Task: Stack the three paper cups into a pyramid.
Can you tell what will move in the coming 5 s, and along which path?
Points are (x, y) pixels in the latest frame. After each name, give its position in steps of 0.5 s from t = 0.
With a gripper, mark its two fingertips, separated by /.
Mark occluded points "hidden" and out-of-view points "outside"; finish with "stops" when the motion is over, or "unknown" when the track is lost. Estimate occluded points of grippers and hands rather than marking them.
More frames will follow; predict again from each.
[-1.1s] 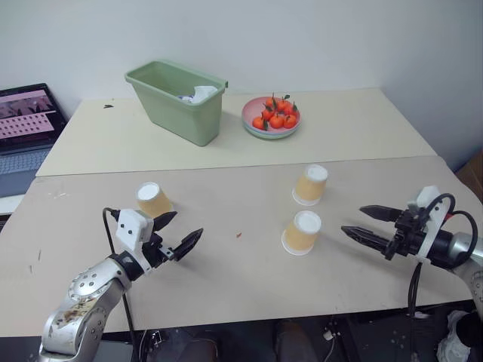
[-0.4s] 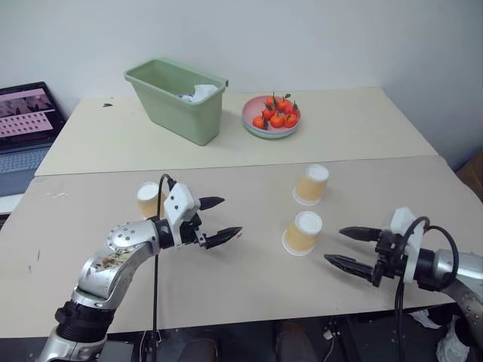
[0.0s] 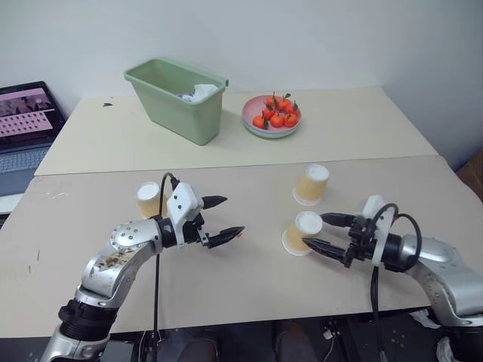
tan paper cup: (302, 233) (290, 224) (248, 207) (231, 204) (233, 210) (234, 213) (234, 213) (234, 213) (230, 213) stops
tan paper cup: (310, 185) (310, 185) (310, 185) (310, 185) (310, 185) (310, 185) (309, 183) (308, 181) (301, 179) (286, 195) (265, 217)
left gripper: (228, 198)/(245, 227) (206, 195)/(229, 217) (165, 195)/(195, 201) (155, 199)/(187, 204) (168, 191)/(198, 197) (185, 187)/(211, 196) (210, 191)/(232, 210) (235, 195)/(254, 223) (226, 192)/(246, 216) (201, 196)/(225, 215) (184, 201)/(211, 215)
right gripper: (318, 216)/(302, 239) (302, 207)/(285, 225) (257, 189)/(244, 210) (237, 186)/(226, 213) (283, 194)/(269, 215) (335, 196)/(318, 213) (333, 179)/(314, 195) (331, 163)/(309, 177) (314, 160)/(296, 173) (292, 174)/(279, 191) (269, 192)/(262, 214)

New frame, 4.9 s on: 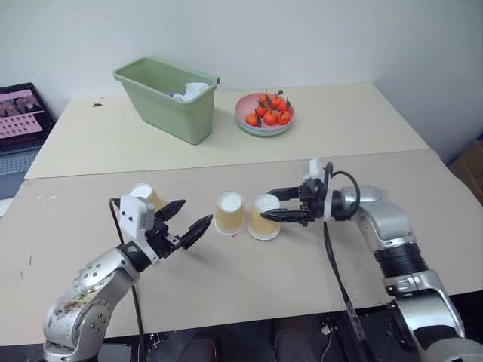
tan paper cup: (153, 203) (153, 203) (153, 203) (153, 203) (153, 203) (153, 203) (170, 183) (210, 160) (240, 175) (243, 186) (248, 189)
left gripper: (186, 200)/(213, 215) (176, 204)/(204, 216) (165, 208)/(194, 217) (147, 211)/(179, 216) (141, 199)/(173, 205) (135, 186)/(167, 193) (162, 158)/(183, 166) (213, 131)/(229, 148) (252, 146)/(260, 166) (257, 158)/(263, 177) (260, 150)/(269, 179)
right gripper: (267, 193)/(260, 215) (277, 187)/(271, 211) (287, 180)/(282, 206) (286, 176)/(282, 204) (280, 173)/(274, 201) (274, 171)/(266, 198) (275, 173)/(266, 200) (278, 174)/(268, 201) (282, 175)/(271, 203) stops

